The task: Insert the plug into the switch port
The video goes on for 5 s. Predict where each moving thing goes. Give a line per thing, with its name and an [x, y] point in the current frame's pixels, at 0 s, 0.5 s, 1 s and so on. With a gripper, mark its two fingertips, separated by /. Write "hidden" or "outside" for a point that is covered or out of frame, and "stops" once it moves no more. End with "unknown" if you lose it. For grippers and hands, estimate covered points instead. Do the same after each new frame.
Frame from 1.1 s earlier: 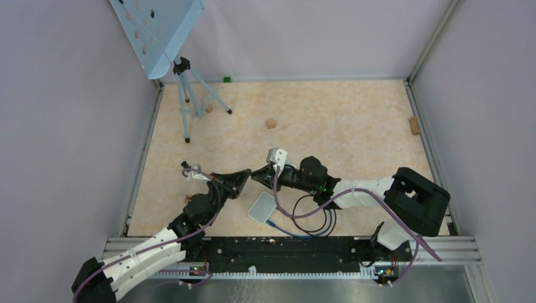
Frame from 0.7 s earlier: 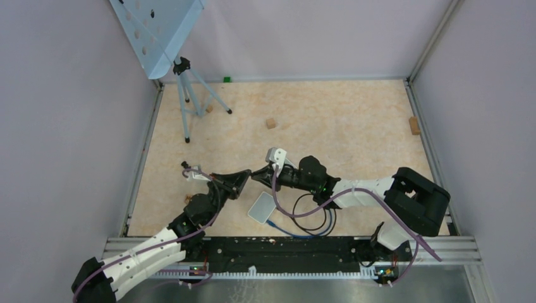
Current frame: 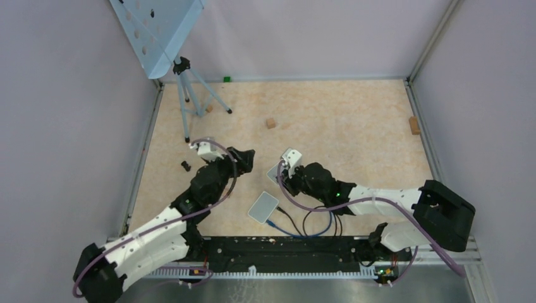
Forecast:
robot's left gripper: [235, 154]/[252, 150] [265, 153]/[282, 160] [268, 165]/[282, 170] [270, 171]/[280, 175] [271, 171]/[280, 174] [270, 169]/[278, 171] [273, 169]/[279, 171] [275, 168]/[280, 170] [279, 167]/[284, 169] [283, 168]/[288, 171] [274, 169]/[285, 175]
robot's right gripper: [278, 179]/[279, 178] [297, 190]/[298, 189] [296, 191]/[297, 190] [293, 192]/[294, 191] [290, 186]/[291, 185] [288, 181]/[290, 180] [289, 182]/[290, 181] [290, 182]/[291, 180] [292, 180]/[294, 178] [296, 181]/[297, 179] [291, 183]/[291, 181]

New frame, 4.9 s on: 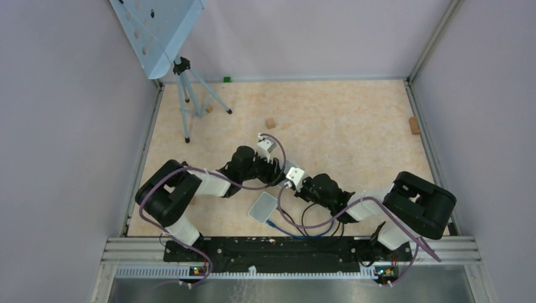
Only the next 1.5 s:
small grey network switch: [289, 172] [288, 160] stops
black cable with plugs: [312, 218] [315, 208] stops
blue ethernet cable: [309, 217] [310, 205] stops
robot's left gripper: [278, 170]/[288, 176] [250, 158]/[269, 162] [234, 155]/[256, 154] [223, 165]/[246, 166]
robot's right gripper: [292, 184]/[293, 182] [290, 165]/[294, 161] [296, 166]/[309, 160] [313, 182]/[331, 181]

